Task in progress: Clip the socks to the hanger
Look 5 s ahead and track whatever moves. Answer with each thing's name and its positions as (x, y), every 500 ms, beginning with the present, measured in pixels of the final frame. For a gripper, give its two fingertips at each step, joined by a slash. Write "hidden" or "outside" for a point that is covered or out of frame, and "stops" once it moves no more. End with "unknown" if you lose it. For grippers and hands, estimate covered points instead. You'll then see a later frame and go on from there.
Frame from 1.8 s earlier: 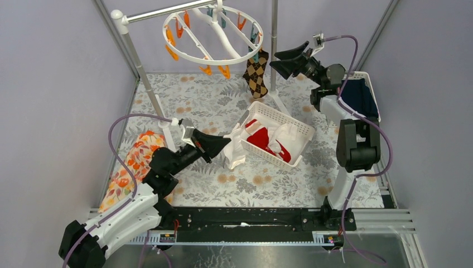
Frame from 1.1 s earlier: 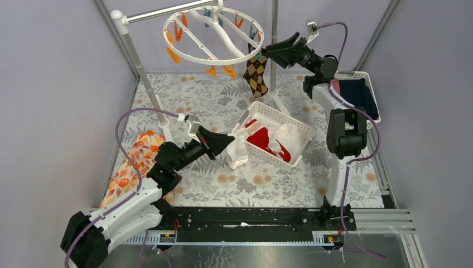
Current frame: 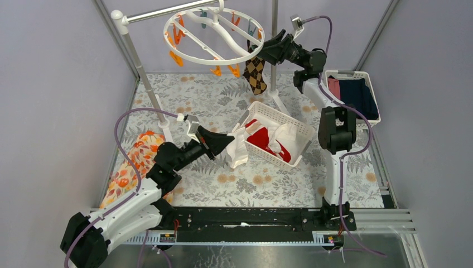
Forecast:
white sock: (237, 147) (237, 147) (237, 147) (237, 147) (237, 147) (237, 147) (237, 146) (237, 146) (237, 146) (239, 134) (235, 136)
robot's left gripper: (233, 136)/(233, 136) (234, 136)/(234, 136) (234, 136)/(234, 136) (234, 136)/(234, 136) (234, 136)/(234, 136) (233, 136)/(233, 136) (232, 135)/(232, 135) (232, 135)/(232, 135) (232, 134)/(232, 134) (231, 123)/(231, 123) (228, 126)/(228, 126)
robot's right gripper: (254, 53)/(253, 48) (252, 51)/(250, 47) (252, 54)/(251, 51) (253, 56)/(253, 52) (252, 53)/(253, 49) (250, 49)/(252, 45) (247, 51)/(251, 46) (247, 57)/(252, 52) (256, 63)/(267, 55) (263, 68)/(278, 59) (241, 78)/(261, 66)

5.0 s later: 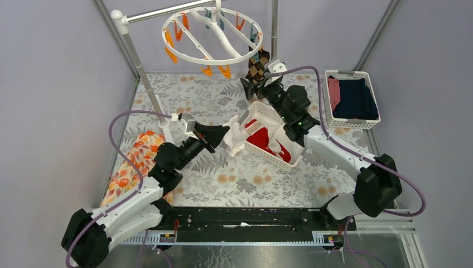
white sock: (235, 136) (231, 140) (229, 142) (229, 142) (230, 143) (230, 143) (230, 143) (232, 140) (236, 130) (241, 121) (250, 101)
brown argyle sock: (258, 72) (254, 71) (256, 72) (257, 73) (253, 73) (250, 74) (249, 74) (249, 74) (248, 74) (247, 74) (255, 73)
robot's left gripper: (228, 126)/(228, 126) (223, 129)/(223, 129) (224, 132)/(224, 132) (225, 132)/(225, 132) (225, 133)/(225, 133) (225, 133)/(225, 133) (225, 133)/(225, 133) (225, 134)/(225, 134) (231, 133)/(231, 133) (238, 114)/(238, 114) (249, 92)/(249, 92)
robot's right gripper: (241, 78)/(261, 66) (245, 78)/(267, 68) (240, 72)/(263, 61) (241, 57)/(263, 48) (241, 53)/(260, 44) (241, 54)/(258, 45) (246, 51)/(255, 47) (248, 51)/(254, 47) (253, 45)/(258, 43) stops

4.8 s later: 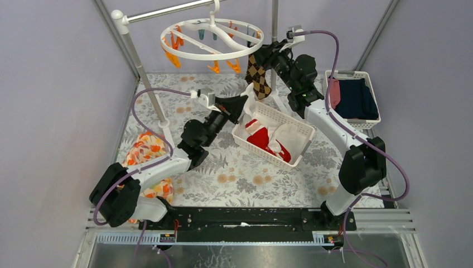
white sock: (248, 104) (253, 95) (258, 90) (259, 88) (260, 88) (261, 87) (260, 86) (260, 86) (259, 86) (256, 85) (251, 85)
robot's left gripper: (245, 95)/(245, 95) (250, 83)/(250, 83) (254, 76)/(254, 76) (256, 75)/(256, 75) (255, 71)/(255, 71) (254, 69)/(254, 69) (254, 66)/(254, 66) (254, 66)/(254, 66) (253, 66)/(253, 66) (246, 73)/(255, 75) (224, 92)/(236, 97)
robot's right gripper: (251, 46)/(256, 45) (253, 45)/(257, 44) (253, 46)/(258, 45) (253, 46)/(258, 45) (253, 47)/(258, 46) (254, 48)/(258, 47) (254, 48)/(258, 47) (253, 49)/(259, 48) (251, 51)/(265, 48) (264, 57)/(281, 54) (265, 73)/(282, 67)

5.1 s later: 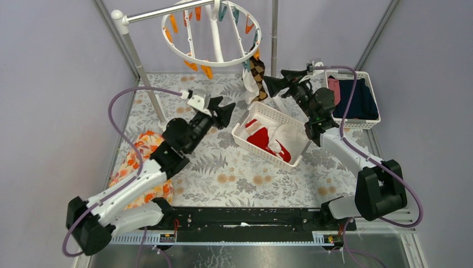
robot's left gripper: (223, 98)/(235, 103) (224, 132)/(235, 140) (225, 133)/(235, 140) (214, 122)/(219, 122) (215, 125)/(220, 126) (216, 126)/(221, 128) (217, 128)/(225, 134) (220, 131)/(231, 144) (225, 139)/(235, 149) (224, 140)/(235, 146) (222, 141)/(233, 147)
robot's right gripper: (265, 76)/(281, 70) (262, 103)/(276, 92) (262, 109)/(273, 97) (242, 104)/(259, 91) (244, 88)/(257, 83) (277, 72)/(284, 71) (262, 84)/(279, 77) (256, 106)/(274, 93) (259, 121)/(277, 111) (270, 123)/(284, 121) (273, 130)/(282, 130)

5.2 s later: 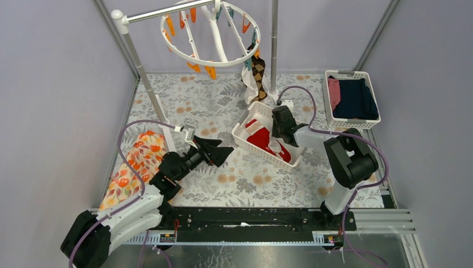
white sock: (288, 138) (286, 137) (278, 135) (266, 135) (258, 138) (250, 139) (242, 139) (237, 150) (242, 156) hidden (253, 165)
robot's left gripper: (221, 141)/(232, 147) (224, 142)/(233, 148) (234, 145)/(239, 147) (242, 143)/(242, 138) (243, 137)/(239, 128) (247, 132)/(246, 131) (241, 125)/(241, 125) (245, 140)/(245, 140) (244, 161)/(244, 161) (239, 171)/(239, 171) (241, 174)/(241, 174)
robot's right gripper: (275, 130)/(279, 130) (279, 125)/(279, 125) (275, 118)/(275, 118) (265, 123)/(265, 123) (260, 130)/(260, 130) (258, 135)/(258, 135) (259, 146)/(266, 132) (259, 146)/(267, 132) (255, 143)/(260, 132) (247, 162)/(248, 144) (244, 179)/(241, 161)

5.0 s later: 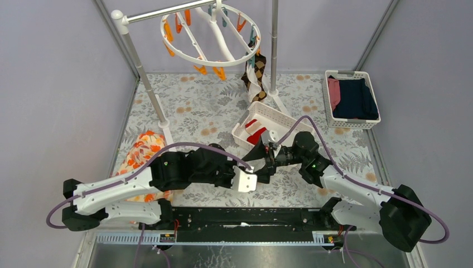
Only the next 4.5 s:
white sock: (253, 165) (250, 157) (249, 148) (249, 152) (249, 155) (246, 155) (238, 154) (233, 161) stops
robot's left gripper: (241, 174)/(241, 174) (242, 161)/(242, 163) (219, 142)/(233, 151) (228, 135)/(242, 138) (247, 137)/(256, 140) (255, 147)/(255, 147) (237, 142)/(237, 142) (234, 155)/(234, 155) (235, 157)/(235, 157) (232, 152)/(232, 152)
robot's right gripper: (244, 179)/(241, 161) (242, 168)/(242, 168) (253, 148)/(253, 148) (253, 154)/(253, 154) (251, 155)/(251, 155) (251, 156)/(251, 156) (250, 168)/(254, 143) (243, 165)/(246, 141) (239, 166)/(238, 146) (239, 157)/(239, 154)

